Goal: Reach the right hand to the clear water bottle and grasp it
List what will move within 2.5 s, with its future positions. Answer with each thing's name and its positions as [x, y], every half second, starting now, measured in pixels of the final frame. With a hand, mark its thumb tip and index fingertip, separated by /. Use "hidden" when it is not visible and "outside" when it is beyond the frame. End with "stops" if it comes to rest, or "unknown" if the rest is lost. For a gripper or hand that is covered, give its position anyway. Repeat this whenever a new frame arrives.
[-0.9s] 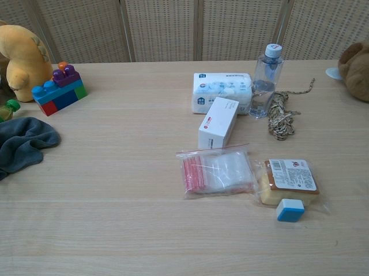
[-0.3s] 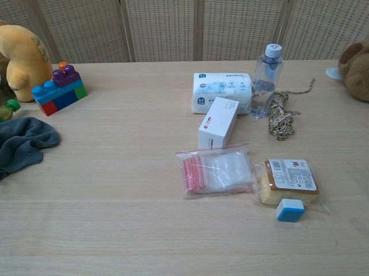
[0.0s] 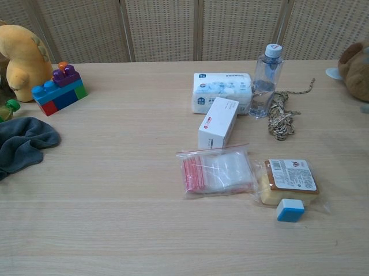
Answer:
clear water bottle: [266, 83] [266, 83] [266, 83] [268, 90] [272, 85] [276, 71]
five-fingered robot hand: [362, 109]/[364, 51] [307, 94]/[315, 55] [259, 86]/[271, 54] [254, 82]/[266, 66] [254, 71]/[265, 65] [258, 59]/[269, 51]

